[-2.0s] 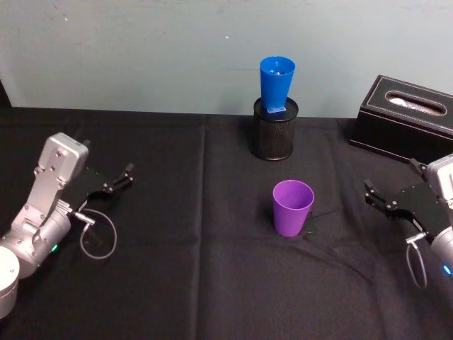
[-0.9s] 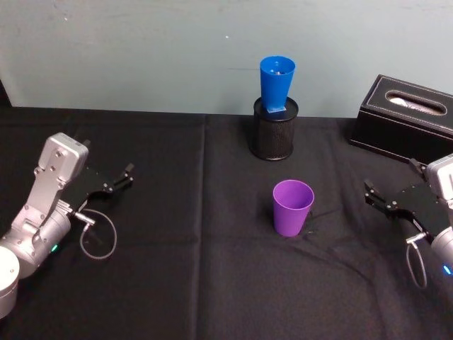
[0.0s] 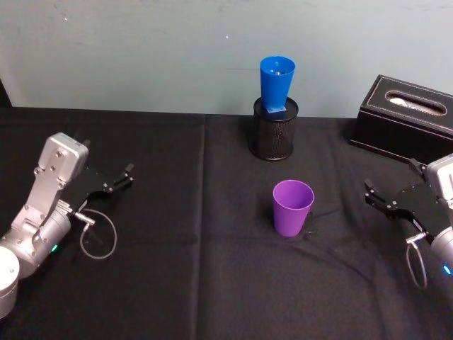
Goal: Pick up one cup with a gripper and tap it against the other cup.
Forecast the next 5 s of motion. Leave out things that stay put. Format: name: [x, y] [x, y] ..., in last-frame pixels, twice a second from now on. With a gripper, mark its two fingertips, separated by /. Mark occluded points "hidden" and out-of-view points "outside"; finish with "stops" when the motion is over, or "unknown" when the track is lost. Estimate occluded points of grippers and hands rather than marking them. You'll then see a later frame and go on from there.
robot's right gripper: [368, 184]/[410, 164] [368, 184]/[410, 164] [368, 183]/[410, 163] [368, 194]/[410, 175] [318, 227]/[352, 202] [294, 228]/[326, 204] [281, 219]/[312, 194] [273, 211]/[304, 187] stops

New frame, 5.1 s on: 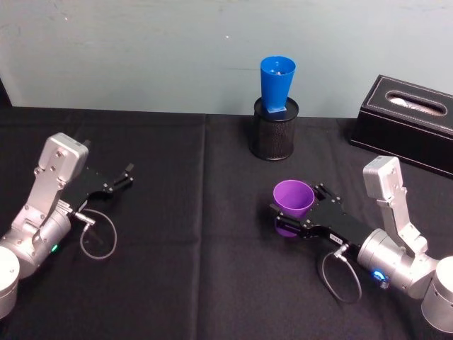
purple plastic cup: [292, 208] [292, 208] [292, 208] [292, 208] [292, 207] [291, 206] [288, 187] [286, 172] [285, 161] stops
robot's right gripper: [271, 209]/[302, 186] [274, 206]/[298, 188] [275, 205]/[297, 188] [275, 205]/[297, 188] [275, 205]/[297, 188] [275, 205]/[297, 188] [269, 187]/[292, 167] [270, 164]/[292, 143] [266, 160]/[289, 139] stops

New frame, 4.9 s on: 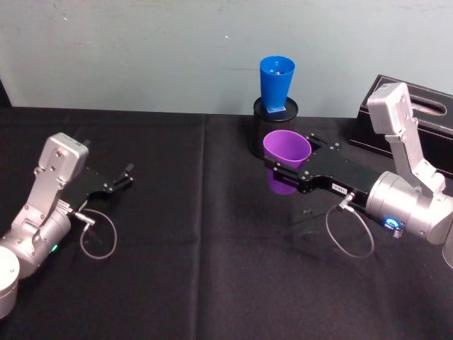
purple plastic cup: [286, 161] [286, 161] [286, 161] [286, 161] [286, 161] [286, 161] [286, 160] [288, 156] [289, 152] [288, 139] [282, 111]
robot's right gripper: [267, 160]/[290, 139] [267, 160]/[290, 139] [267, 160]/[290, 139] [267, 160]/[290, 139] [267, 160]/[290, 139] [267, 160]/[290, 139] [267, 160]/[290, 139] [267, 160]/[290, 139] [267, 160]/[290, 139] [270, 134]/[293, 115] [259, 103]/[282, 87]

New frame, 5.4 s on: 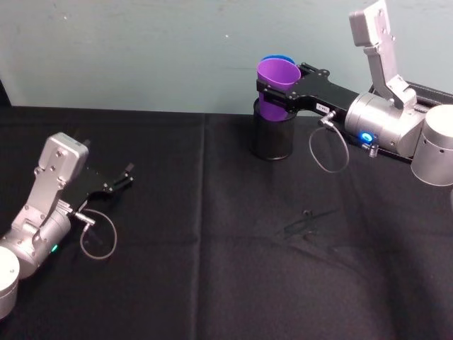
purple plastic cup: [277, 89] [277, 87] [278, 85] [278, 81] [279, 77] [282, 74] stops
robot's right gripper: [259, 85]/[282, 69] [260, 82]/[283, 67] [260, 80]/[283, 65] [260, 75]/[283, 61] [263, 71]/[286, 56] [264, 68]/[287, 54] stops

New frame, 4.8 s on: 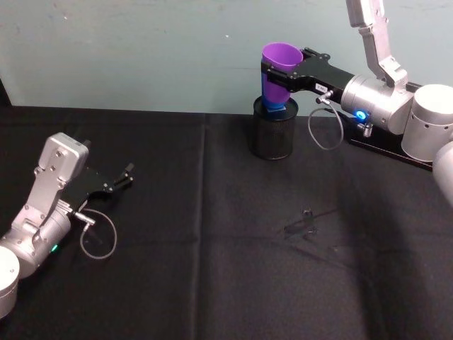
purple plastic cup: [281, 72] [281, 72] [281, 72] [281, 72] [281, 84] [281, 106] [282, 127] [281, 143] [281, 155] stops
robot's right gripper: [264, 66]/[286, 53] [264, 66]/[287, 53] [264, 66]/[287, 53] [264, 66]/[287, 53] [261, 69]/[283, 55] [257, 86]/[279, 71] [261, 117]/[282, 99] [263, 150]/[284, 131] [262, 154]/[283, 136] stops

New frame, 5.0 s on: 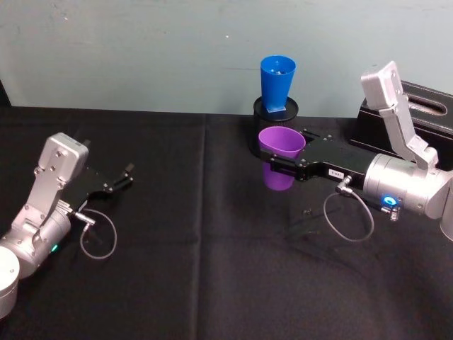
purple plastic cup: [281, 157] [288, 180] [289, 198] [287, 207] [287, 209] stops
robot's right gripper: [263, 154]/[283, 136] [274, 177]/[294, 161] [272, 195]/[291, 177] [268, 207]/[287, 189] [266, 209]/[289, 189] [265, 205]/[291, 180] [293, 164]/[328, 148] [325, 159]/[365, 152] stops

